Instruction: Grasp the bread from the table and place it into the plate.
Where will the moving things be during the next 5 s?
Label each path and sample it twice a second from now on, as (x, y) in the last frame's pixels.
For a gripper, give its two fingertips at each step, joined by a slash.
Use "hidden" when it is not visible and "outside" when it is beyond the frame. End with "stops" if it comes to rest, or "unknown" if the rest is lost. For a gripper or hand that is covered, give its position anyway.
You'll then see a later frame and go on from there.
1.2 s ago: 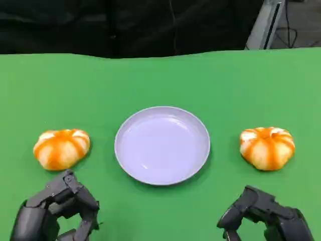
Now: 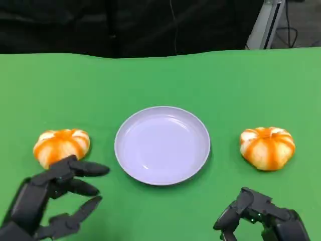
round orange-striped bread: (62, 149) (63, 149) (64, 148) (67, 144) (70, 140) (77, 133) (104, 113) (130, 99) (157, 109) (168, 139) (167, 144)
left gripper: (101, 197)/(109, 170) (92, 183)/(94, 137) (83, 163)/(80, 117) (82, 159)/(80, 120) (81, 155)/(81, 123) (85, 149)/(87, 122) (106, 135)/(111, 105) (128, 125)/(136, 93) (156, 132)/(164, 102) (168, 154)/(182, 110) (160, 159)/(172, 105)

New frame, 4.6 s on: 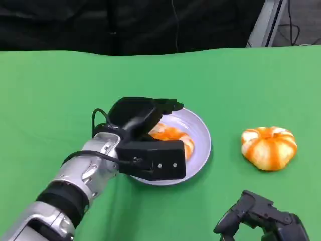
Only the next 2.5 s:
left gripper: (168, 156)/(184, 106) (158, 160)/(169, 104) (156, 151)/(163, 95) (141, 149)/(148, 104) (111, 162)/(122, 144) (98, 176)/(110, 171)

